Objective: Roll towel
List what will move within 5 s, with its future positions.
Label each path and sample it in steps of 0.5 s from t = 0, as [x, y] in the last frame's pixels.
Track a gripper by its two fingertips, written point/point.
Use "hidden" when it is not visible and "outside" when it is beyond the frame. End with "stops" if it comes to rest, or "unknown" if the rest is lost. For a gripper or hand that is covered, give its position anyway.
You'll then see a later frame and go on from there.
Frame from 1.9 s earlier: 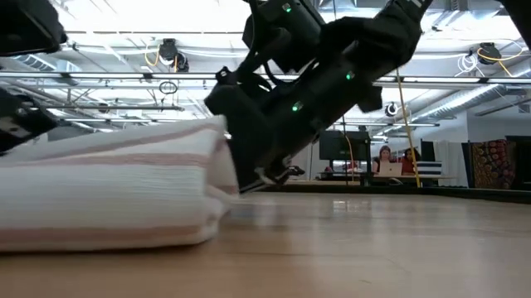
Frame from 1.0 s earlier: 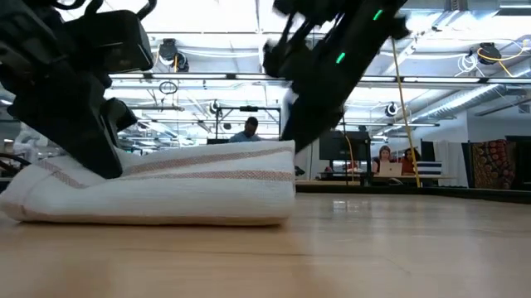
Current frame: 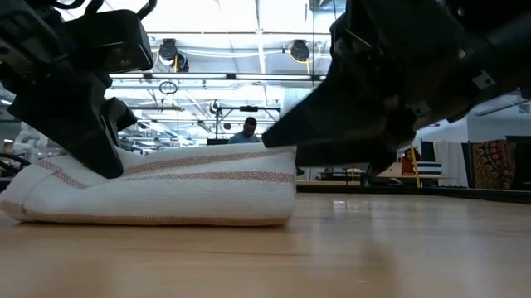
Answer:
white towel with red stripes: [153, 185] [151, 186] [146, 186] [139, 185] [132, 184] [127, 184] [124, 185] [121, 186] [120, 187] [120, 187] [123, 192]
robot's left gripper: [122, 176]/[119, 175] [118, 174]/[115, 173] [116, 168]/[112, 166] [100, 149]/[76, 135] [101, 142]/[74, 138] [105, 188]/[101, 188] [140, 194]/[139, 194] [136, 157]/[134, 157] [60, 86]/[21, 62] [37, 133]/outside [53, 167]/outside
robot's right gripper: [265, 142]/[277, 161] [269, 150]/[272, 156] [258, 162]/[267, 173] [248, 189]/[249, 190] [247, 187]/[247, 187] [242, 175]/[242, 176] [225, 161]/[225, 162] [231, 184]/[232, 185] [232, 187]/[233, 188] [232, 189]/[232, 190] [238, 199]/[238, 200]

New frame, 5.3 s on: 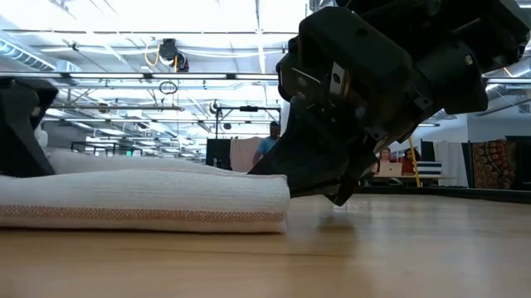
white towel with red stripes: [124, 195] [126, 195] [127, 195] [128, 197] [126, 196] [126, 195] [124, 199] [126, 199] [127, 197] [120, 192] [118, 177]
robot's left gripper: [55, 188]/outside [52, 219]/outside [49, 222]/outside [48, 222]/outside [43, 127]/outside [58, 145]/outside [70, 187]/outside [39, 223]/outside [27, 222]/[6, 233] [7, 197]/outside outside
robot's right gripper: [238, 200]/[239, 200] [245, 183]/[247, 186] [290, 72]/[275, 91] [211, 161]/[225, 169] [210, 209]/[222, 213] [210, 213]/[222, 218] [210, 214]/[222, 220] [216, 163]/[226, 174] [332, 113]/[303, 113] [284, 193]/[262, 137] [252, 204]/[239, 148]

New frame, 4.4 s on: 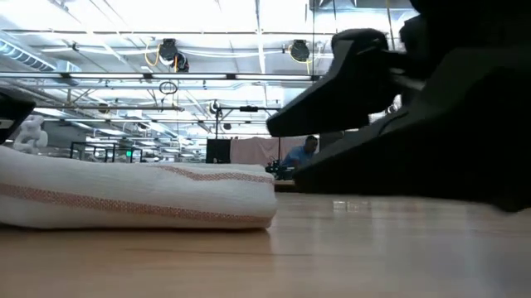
white towel with red stripes: [120, 195] [118, 180] [116, 165] [116, 157] [114, 164] [114, 166] [111, 166] [107, 167] [104, 167] [105, 166] [107, 164]
robot's left gripper: [7, 202]/outside outside outside outside outside outside outside outside outside outside outside
robot's right gripper: [296, 176]/[271, 131] [255, 203]/[242, 148] [231, 186]/[225, 143] [210, 158]/[209, 157] [217, 132]/[218, 129] [197, 140]/[200, 138] [197, 102]/[197, 111] [192, 69]/[191, 79] [189, 129]/[190, 136] stops

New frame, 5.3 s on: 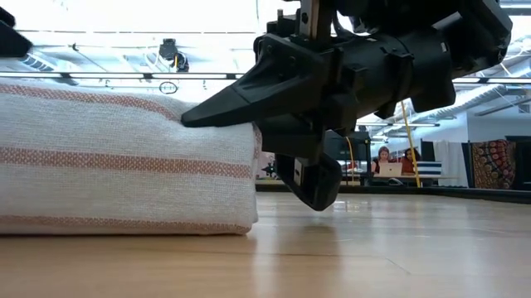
white towel with red stripes: [108, 163] [106, 163] [106, 166] [107, 169] [109, 172] [109, 175] [107, 180] [102, 180] [100, 175] [101, 181] [104, 190]
robot's left gripper: [27, 48]/outside [48, 115]/outside [16, 145]/[10, 142] [33, 132]/[29, 128] [71, 140]/[70, 136] [58, 165]/[57, 161] [60, 169]/[58, 154] [51, 168]/[33, 125] [48, 86]/[22, 35] [79, 115]/[70, 102] [36, 175]/[34, 173]
robot's right gripper: [188, 128]/[190, 135] [186, 129]/[188, 136] [187, 133]/[190, 142] [262, 55]/[250, 88] [239, 87]/[234, 95] [210, 101]/[203, 104] [178, 141]/[177, 143] [182, 175]/[182, 175] stops

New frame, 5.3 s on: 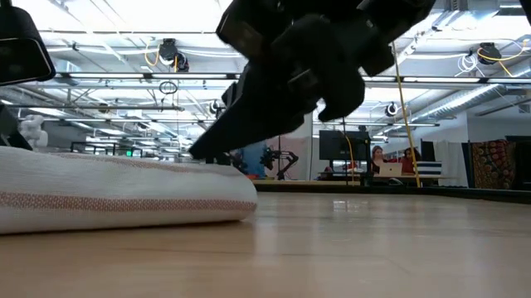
white towel with red stripes: [104, 191] [103, 192] [102, 192] [101, 187] [100, 180] [100, 180] [101, 184] [100, 188] [100, 185] stops
robot's left gripper: [18, 196]/[17, 195] [13, 205]/[11, 204] [11, 209]/[9, 208] [8, 191]/outside [54, 72]/[47, 62] [72, 94]/[3, 36] [72, 127]/outside [47, 178]/outside [43, 171]/outside [19, 189]/outside outside
robot's right gripper: [191, 154]/[190, 154] [192, 145]/[191, 148] [177, 173]/[177, 174] [183, 197]/[183, 197] [186, 202]/[186, 202] [188, 205]/[188, 205] [196, 212]/[196, 212] [198, 213]/[198, 213] stops

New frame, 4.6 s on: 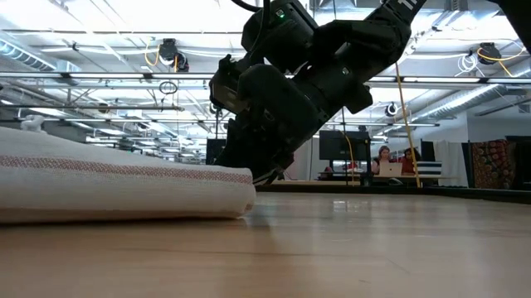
white towel with red stripes: [100, 182] [100, 182] [98, 180] [96, 180] [96, 182] [96, 181] [95, 175] [83, 165] [83, 164] [112, 166] [140, 168]
robot's left gripper: [19, 190]/outside outside outside [31, 108]/outside [50, 159]/outside [42, 173]/outside [18, 176]/outside outside outside outside [87, 160]/[84, 159]
robot's right gripper: [200, 214]/[200, 214] [200, 215]/[200, 215] [200, 214]/[200, 214] [200, 214]/[200, 214] [200, 215]/[200, 215] [201, 215]/[201, 215] [201, 201]/[201, 201] [209, 141]/[204, 151] [214, 61]/[205, 85] [171, 49]/[172, 77] [229, 133]/[216, 139]

